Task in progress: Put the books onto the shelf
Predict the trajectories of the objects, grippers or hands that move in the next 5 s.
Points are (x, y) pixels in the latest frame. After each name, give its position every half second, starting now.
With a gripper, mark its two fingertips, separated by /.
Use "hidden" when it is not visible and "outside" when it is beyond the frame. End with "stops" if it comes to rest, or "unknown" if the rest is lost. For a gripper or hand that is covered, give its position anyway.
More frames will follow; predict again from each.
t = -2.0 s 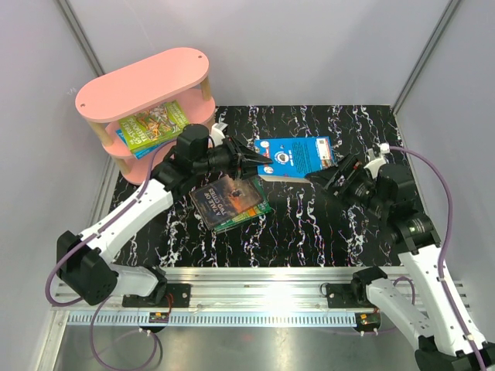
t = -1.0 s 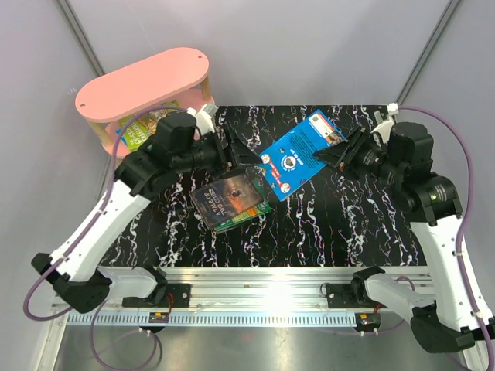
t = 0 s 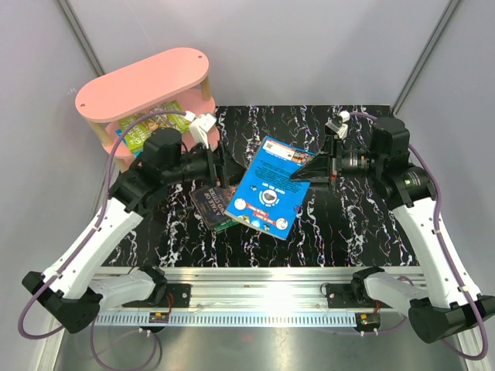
blue book with yellow spine: (270, 187) (269, 191) (263, 197) (248, 204) (245, 206) (246, 208) (237, 199) (231, 173) (233, 161) (239, 153) (234, 156)
robot's left gripper: (239, 172)/(254, 175) (237, 166)/(251, 166) (252, 159)/(261, 159) (264, 150)/(266, 150) (255, 159)/(260, 159) (253, 167)/(255, 167) (231, 162)/(235, 161) (199, 139)/(202, 136) (208, 133)/(212, 130) (209, 129)/(212, 124) (203, 134)/(205, 129)
robot's right gripper: (291, 178)/(292, 182) (293, 195)/(294, 198) (287, 183)/(288, 186) (265, 189)/(265, 191) (263, 193)/(264, 195) (264, 193)/(264, 195) (271, 160)/(280, 170) (277, 184)/(285, 208) (254, 172)/(263, 199) (252, 165)/(257, 193) (253, 162)/(253, 167)

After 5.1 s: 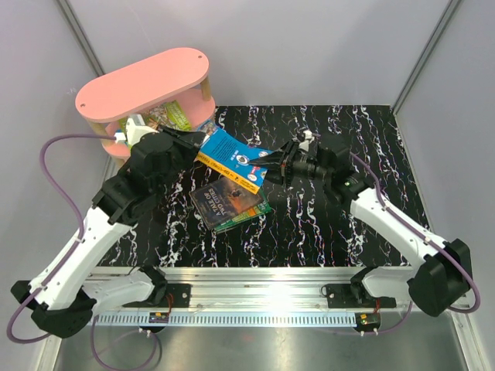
blue book with yellow spine: (233, 157) (212, 147) (209, 152) (208, 159) (209, 172) (219, 170) (217, 160) (209, 154) (210, 149) (192, 138) (177, 129)
robot's left gripper: (200, 138)/(202, 134) (180, 149)/(182, 145) (187, 173)/(189, 169) (189, 179)/(191, 176) (186, 187)/(189, 183) (200, 179)/(203, 176) (206, 174)/(208, 170) (201, 175)/(203, 171) (179, 191)/(188, 180) (96, 210)/(99, 200) (88, 224)/(89, 216)
robot's right gripper: (251, 163)/(252, 168) (233, 144)/(234, 148) (225, 141)/(226, 146) (223, 113)/(225, 138) (248, 132)/(253, 156) (236, 170)/(247, 194) (232, 171)/(239, 184) (226, 159)/(228, 164) (225, 150)/(227, 155) (202, 137)/(205, 142) (188, 127)/(191, 132)

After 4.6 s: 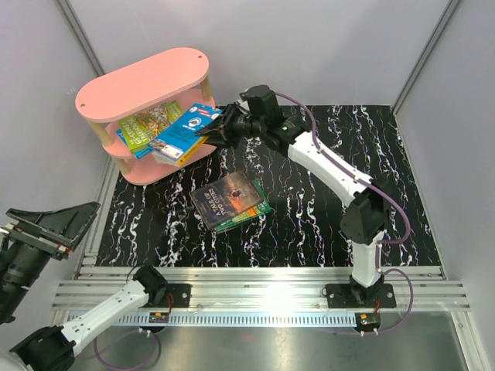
blue book with yellow spine: (184, 134) (175, 127) (166, 123) (158, 126) stops
robot's left gripper: (94, 211)/(97, 201) (85, 224)/(85, 216) (85, 225)/(85, 218) (86, 227)/(85, 221) (85, 232)/(83, 227) (84, 233)/(80, 231) (88, 231)/(86, 228) (95, 229)/(95, 225) (154, 230)/(171, 221) (208, 238)/(230, 227) (209, 239)/(228, 226)
robot's right gripper: (198, 135)/(201, 140) (187, 128)/(190, 132) (179, 126)/(181, 131) (171, 130)/(173, 135) (162, 135)/(165, 139) (156, 128)/(166, 145) (151, 136)/(165, 155) (143, 134)/(157, 150) (246, 154)/(263, 167) (267, 185)/(288, 197) (282, 198)/(304, 210)

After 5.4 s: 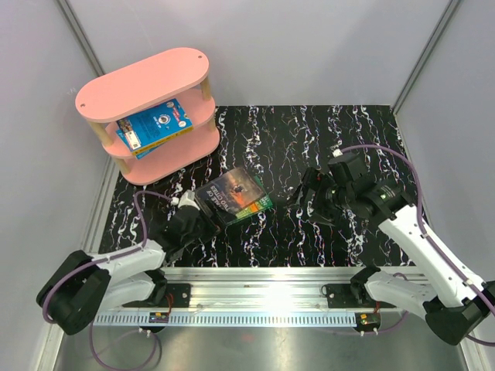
dark A Tale of Two Cities book: (230, 195) (231, 189) (230, 189) (230, 189) (230, 189) (230, 189) (230, 189) (234, 184) (232, 186) stops
dark green Treehouse book: (238, 201) (242, 194) (242, 194) (242, 194) (242, 194) (242, 194) (242, 194) (247, 190) stops
robot's left gripper: (219, 229)/(234, 217) (230, 224)/(232, 222) (223, 223)/(223, 223) (215, 231)/(215, 231) (215, 227)/(215, 227) (212, 216)/(226, 202) (211, 218)/(226, 202) (219, 204)/(224, 197) (220, 200)/(222, 198) stops
robot's right gripper: (287, 205)/(310, 218) (291, 210)/(315, 222) (289, 227)/(310, 238) (281, 238)/(299, 250) (274, 227)/(289, 241) (257, 192)/(269, 209) (270, 201)/(286, 217) (273, 209)/(291, 224) (270, 210)/(289, 225) (250, 190)/(264, 208) (243, 182)/(255, 202)

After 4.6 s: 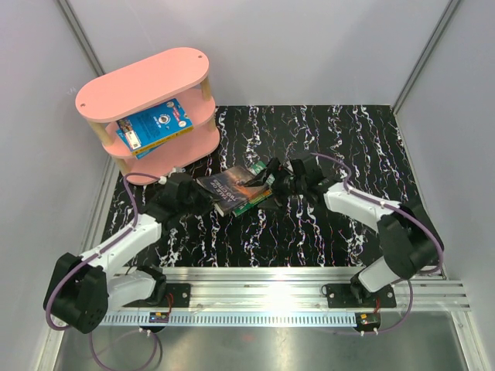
dark A Tale of Two Cities book: (232, 189) (233, 189) (234, 189) (233, 184) (222, 166) (215, 78) (180, 49) (188, 59) (177, 72) stops
robot's left gripper: (218, 201)/(220, 198) (221, 200)/(223, 197) (221, 199)/(223, 196) (224, 196)/(226, 193) (215, 186)/(217, 182) (182, 207)/(194, 196) (162, 233)/(175, 221) (148, 239)/(160, 227) (147, 238)/(159, 226) (153, 240)/(165, 227) (154, 241)/(166, 227)
robot's right gripper: (246, 186)/(259, 205) (243, 182)/(254, 201) (239, 185)/(251, 203) (236, 192)/(246, 205) (229, 174)/(233, 178) (209, 83)/(213, 85) (183, 67)/(185, 70) (178, 70)/(183, 78) (157, 80)/(166, 93) (170, 91)/(172, 95) (173, 80)/(176, 93)

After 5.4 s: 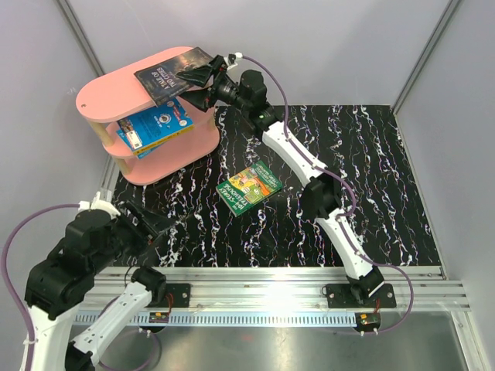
robot's left gripper: (161, 235)/(173, 221) (173, 224)/(186, 211) (172, 224)/(185, 212) (165, 224)/(179, 210) (160, 221)/(176, 207) (163, 219)/(178, 206) (162, 220)/(178, 206) (163, 208)/(181, 195) (176, 153)/(197, 144) (179, 145)/(200, 137) (182, 130)/(203, 121)
robot's right gripper: (178, 77)/(180, 95) (181, 81)/(182, 100) (181, 80)/(181, 98) (183, 83)/(182, 100) (184, 82)/(183, 93) (185, 87)/(184, 92) (182, 73)/(181, 91) (182, 81)/(183, 99) (186, 70)/(185, 87) (198, 79)/(196, 95) (201, 79)/(200, 82)

